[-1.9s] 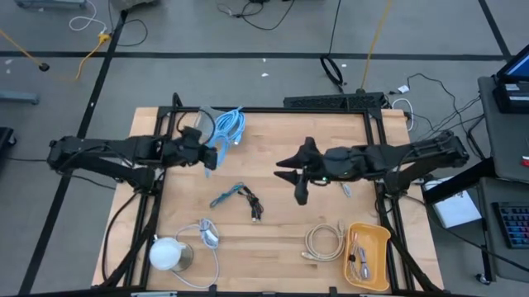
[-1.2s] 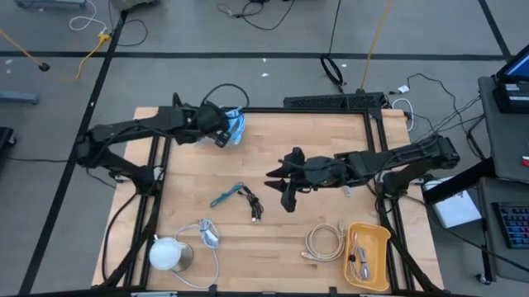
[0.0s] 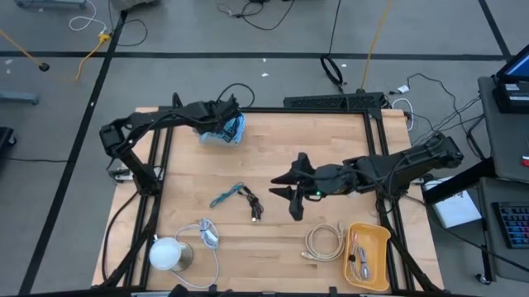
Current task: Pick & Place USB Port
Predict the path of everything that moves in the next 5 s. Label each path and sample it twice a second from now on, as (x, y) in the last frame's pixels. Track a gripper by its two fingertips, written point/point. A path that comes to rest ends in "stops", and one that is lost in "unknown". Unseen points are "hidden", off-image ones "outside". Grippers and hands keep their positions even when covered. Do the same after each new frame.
robot's left gripper: (215, 121)/(217, 122) (222, 117)/(226, 120) (213, 112)/(224, 117) (222, 126)/(227, 132) (200, 165)/(204, 172) (202, 173)/(207, 182) (204, 178)/(209, 186) (214, 194)/(219, 203) (222, 194)/(229, 204) (224, 196)/(227, 201) (225, 196)/(225, 196)
robot's right gripper: (269, 190)/(271, 183) (270, 188)/(272, 181) (270, 188)/(272, 181) (275, 184)/(277, 177) (270, 194)/(272, 190) (250, 193)/(250, 191) (252, 204)/(252, 198) (258, 185)/(259, 178) (267, 183)/(268, 176) (271, 189)/(271, 182) (274, 187)/(274, 179)

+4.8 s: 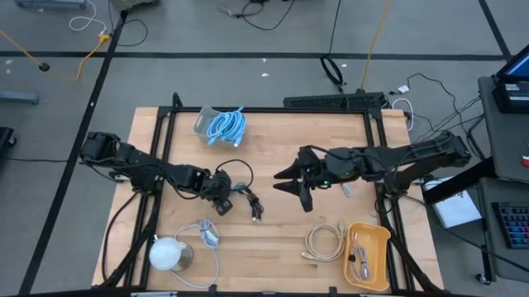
teal USB cable: (228, 195) (229, 195) (229, 196) (229, 196) (229, 196) (229, 195) (234, 183) (241, 163) (253, 166) (264, 168) (271, 170)
robot's left gripper: (224, 195)/(225, 197) (225, 197)/(225, 197) (225, 194)/(225, 194) (215, 196)/(220, 202) (216, 199)/(222, 208) (218, 201)/(219, 202) (222, 195)/(222, 195) (238, 174)/(239, 174) (260, 178)/(260, 178) (264, 179)/(264, 179) (269, 184)/(269, 184)
robot's right gripper: (273, 187)/(274, 179) (274, 186)/(274, 179) (274, 186)/(275, 178) (275, 187)/(276, 180) (274, 186)/(275, 179) (274, 186)/(275, 179) (279, 185)/(281, 178) (271, 176)/(272, 173) (272, 166)/(272, 162) stops

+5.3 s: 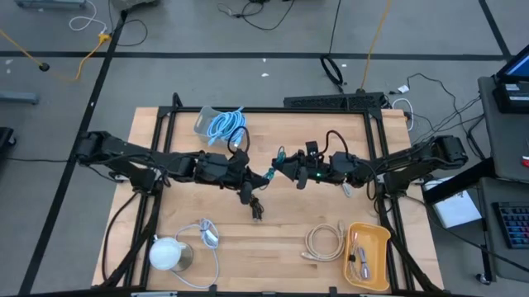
teal USB cable: (272, 169) (272, 167) (271, 169) (295, 183) (334, 228) (358, 253) (362, 254) (365, 254) (369, 255) stops
robot's left gripper: (269, 182)/(269, 182) (269, 180)/(269, 180) (266, 184)/(269, 191) (226, 174)/(234, 185) (217, 171)/(222, 182) (211, 180)/(214, 193) (205, 185)/(207, 198) (203, 189)/(205, 202) (199, 191)/(201, 204) stops
robot's right gripper: (272, 163)/(272, 160) (272, 162)/(272, 162) (272, 163)/(272, 163) (281, 183)/(282, 183) (331, 219)/(332, 219) (360, 227)/(361, 227) (368, 247)/(369, 247) (381, 247)/(382, 246) (377, 252)/(378, 252) (374, 248)/(375, 248) (367, 251)/(373, 250)

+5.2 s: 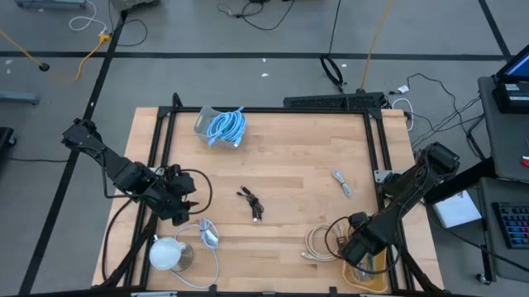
light grey USB cable: (342, 183) (342, 183) hidden hidden hidden (341, 183) (336, 181) (329, 191) hidden hidden hidden
robot's left gripper: (196, 191)/(198, 204) (196, 191)/(199, 204) (197, 188)/(202, 200) (204, 186)/(210, 196) (207, 190)/(212, 201) (206, 190)/(211, 201) (206, 190)/(211, 201) (203, 191)/(208, 203) (201, 189)/(205, 201) (201, 189)/(204, 202) (197, 193)/(199, 206)
robot's right gripper: (362, 247)/(371, 245) (340, 196)/(348, 193) (355, 183)/(360, 179) (349, 190)/(355, 186) (340, 187)/(346, 183) (340, 190)/(345, 187) (329, 186)/(330, 185) (326, 197)/(327, 196) (369, 251)/(371, 250) (367, 259)/(368, 259) (365, 256)/(367, 256)

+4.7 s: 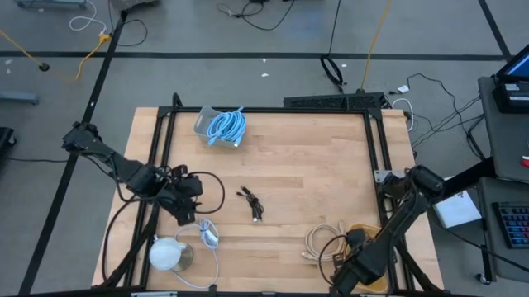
robot's left gripper: (199, 190)/(201, 203) (196, 195)/(198, 208) (194, 197)/(196, 210) (192, 197)/(194, 210) (194, 197)/(197, 210) (226, 202)/(229, 213) (258, 223)/(256, 235) (291, 207)/(287, 220) (276, 181)/(278, 195) (247, 169)/(251, 184) (238, 182)/(241, 198)
robot's right gripper: (367, 258)/(368, 258) (363, 259)/(364, 259) (357, 255)/(361, 255) (354, 254)/(361, 253) (344, 215)/(351, 214) (318, 163)/(323, 160) (313, 181)/(316, 176) (331, 189)/(335, 186) (321, 228)/(324, 225) (310, 243)/(315, 241) (312, 248)/(317, 247)

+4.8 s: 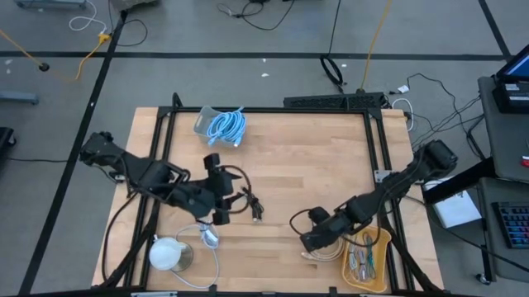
beige coiled cable: (324, 243) (324, 243) (324, 243) (322, 241) (312, 238) (295, 202) (288, 168) (292, 144) (290, 131) (281, 131) (272, 135)
robot's left gripper: (242, 178)/(245, 194) (236, 185)/(238, 202) (234, 191)/(235, 200) (233, 192)/(235, 202) (232, 191)/(233, 201) (230, 191)/(232, 201) (249, 177)/(249, 187) (263, 154)/(265, 165) (269, 136)/(273, 147) (270, 136)/(273, 143) (256, 128)/(258, 131)
robot's right gripper: (310, 247)/(315, 245) (311, 247)/(316, 245) (307, 246)/(313, 245) (304, 244)/(310, 242) (303, 248)/(304, 248) (268, 207)/(269, 207) (276, 167)/(276, 167) (284, 149)/(284, 149) (281, 133)/(281, 133) (277, 135)/(277, 135) (268, 166)/(265, 157)

